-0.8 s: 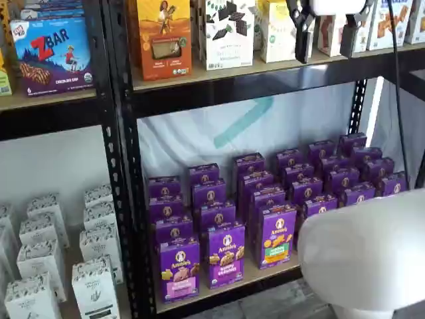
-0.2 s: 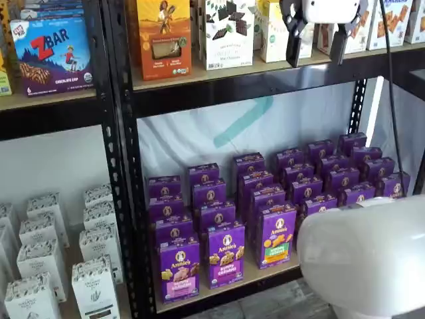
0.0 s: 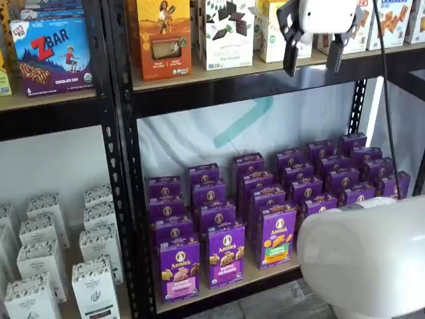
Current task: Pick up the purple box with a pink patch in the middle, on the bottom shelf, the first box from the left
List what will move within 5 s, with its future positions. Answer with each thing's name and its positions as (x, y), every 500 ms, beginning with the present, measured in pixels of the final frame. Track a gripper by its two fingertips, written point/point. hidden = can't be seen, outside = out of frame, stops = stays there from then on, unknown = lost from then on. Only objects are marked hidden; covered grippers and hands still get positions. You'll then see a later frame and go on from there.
robot gripper: (291, 76)/(333, 73) (283, 108)/(323, 104) (272, 150)/(310, 147) (261, 176)/(296, 173) (251, 201)/(284, 197) (244, 221)/(277, 217) (237, 241)/(270, 237) (230, 254)/(262, 249) (222, 262)/(253, 256) (215, 261)/(245, 254) (207, 257)/(237, 250)

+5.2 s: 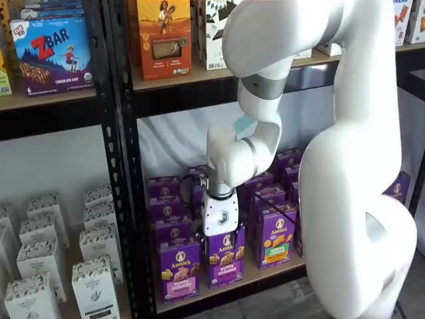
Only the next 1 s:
robot gripper: (205, 255)/(234, 249) (203, 254)/(230, 247) (196, 250)/(224, 243)

